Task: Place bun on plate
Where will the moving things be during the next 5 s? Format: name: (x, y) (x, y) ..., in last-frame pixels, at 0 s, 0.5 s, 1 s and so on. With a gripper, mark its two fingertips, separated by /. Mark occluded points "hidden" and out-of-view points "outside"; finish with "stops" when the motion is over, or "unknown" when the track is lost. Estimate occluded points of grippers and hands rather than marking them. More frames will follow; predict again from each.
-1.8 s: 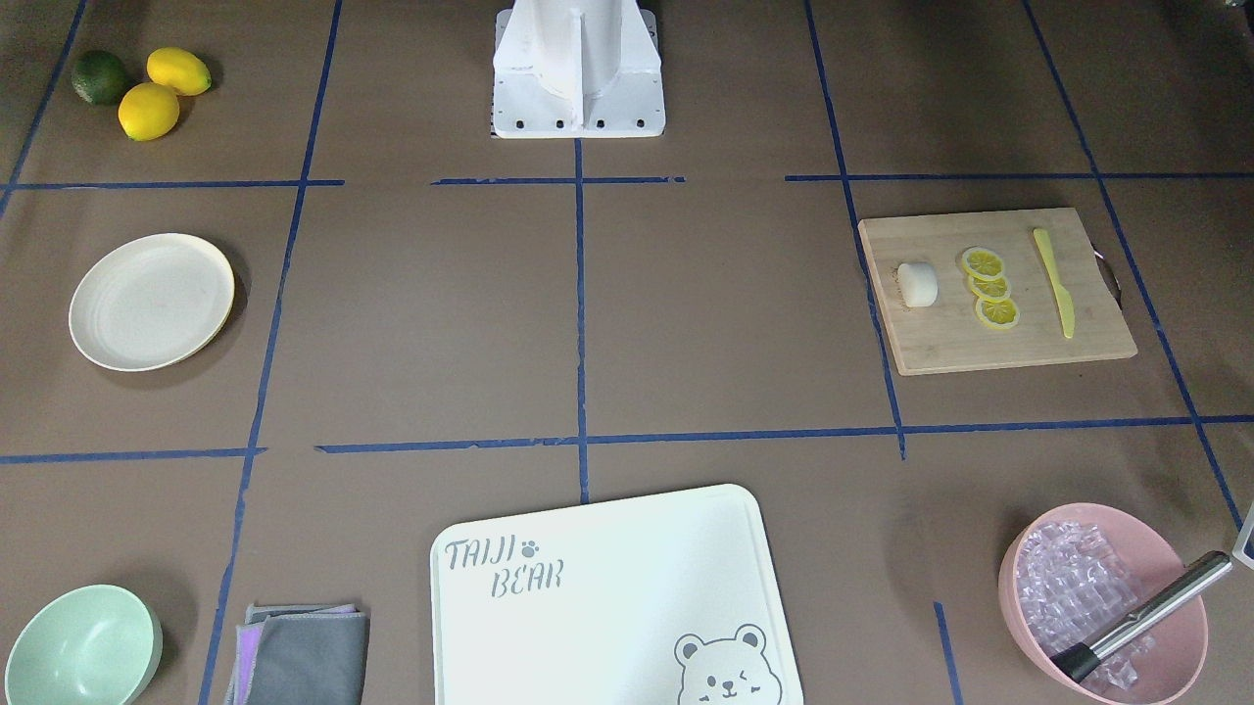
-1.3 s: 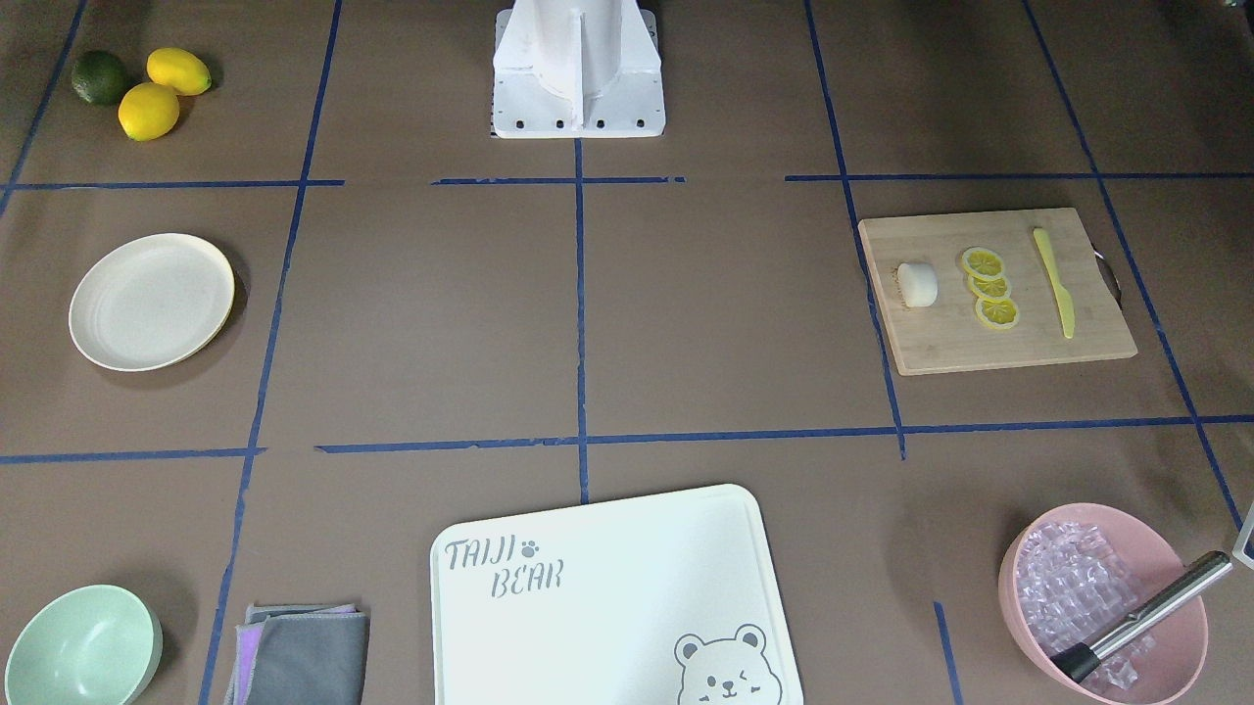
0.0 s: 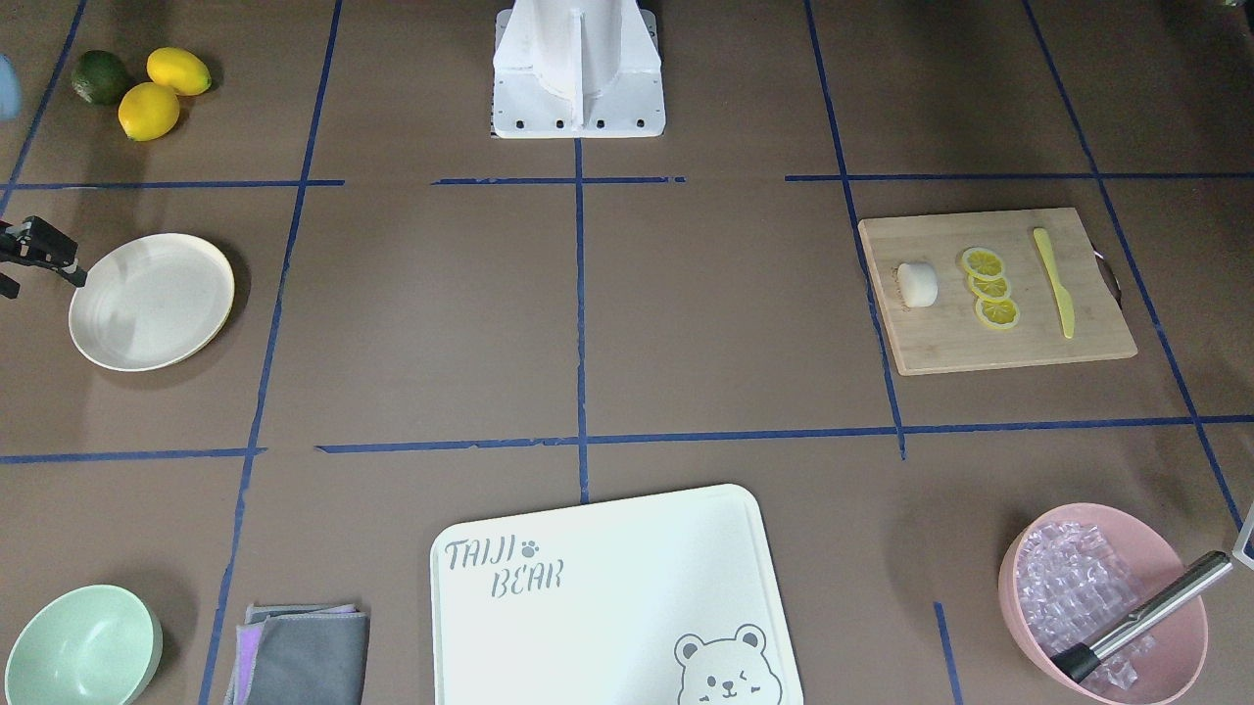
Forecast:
cream round plate: (151, 302) (167, 294) (183, 286) (199, 279) (327, 288) (464, 298) (584, 307) stops
robot's right gripper: (82, 282)/(18, 293) (103, 289)/(48, 299) (99, 296)/(79, 300) (120, 290)/(116, 292) (261, 307)/(258, 308) (461, 313)/(458, 314) (515, 310)/(512, 310) (531, 313)/(501, 317) (455, 343)/(380, 348) (163, 393)/(62, 414) outside

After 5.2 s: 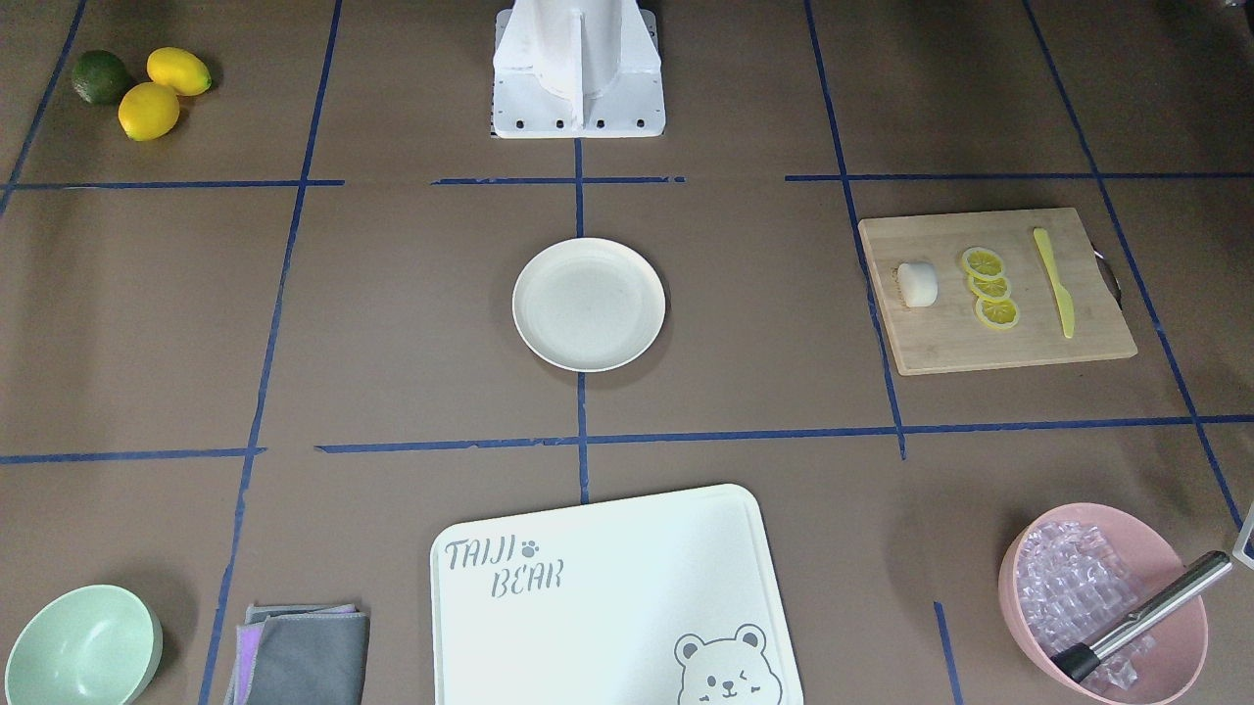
white bun: (917, 284) (917, 284) (917, 284) (919, 285) (920, 286) (882, 285) (816, 286) (707, 291) (598, 295) (586, 296) (586, 296)
robot's left gripper: outside outside/(1180, 281) (1039, 292)/(973, 286) (971, 296)/(909, 293) (941, 296)/(906, 295) (916, 290)/(889, 288) (818, 298)/(789, 298) (652, 311)/(623, 313) (597, 309)/(567, 309) (617, 305)/(560, 306) (753, 302)/(681, 296)

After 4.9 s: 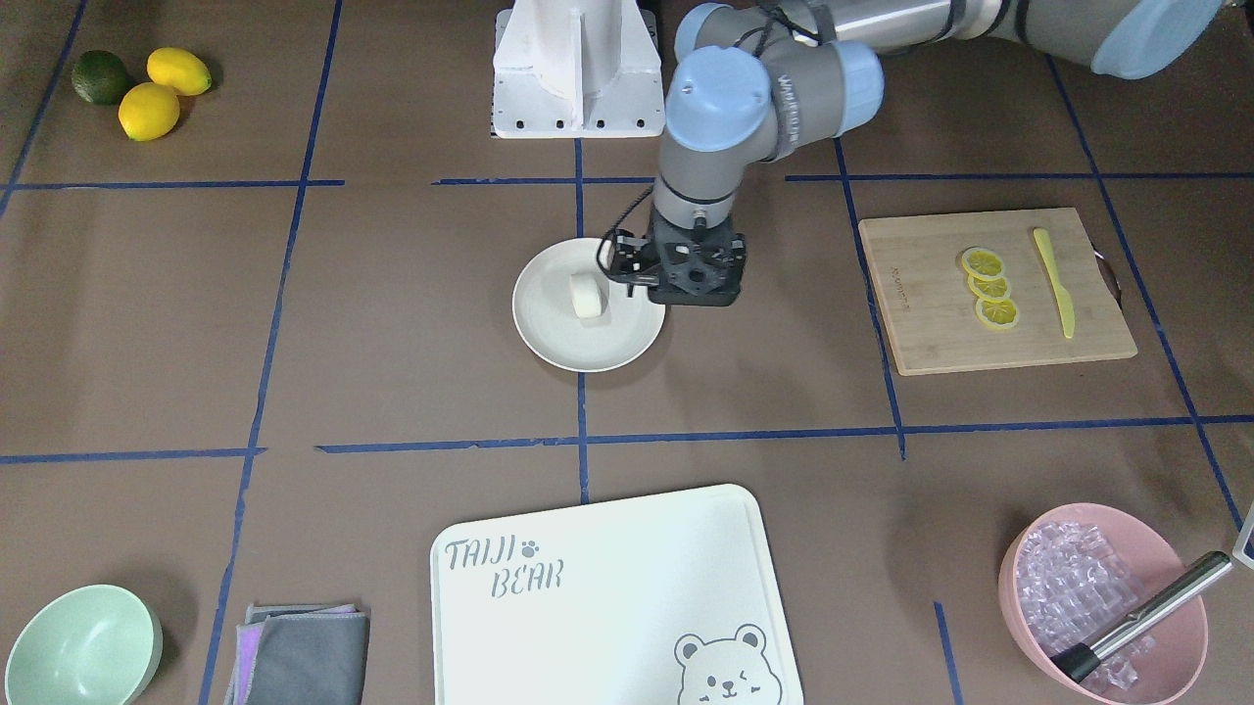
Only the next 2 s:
robot's left gripper: (701, 297)/(630, 295) (1021, 321)/(941, 303) outside/(1229, 269) outside outside

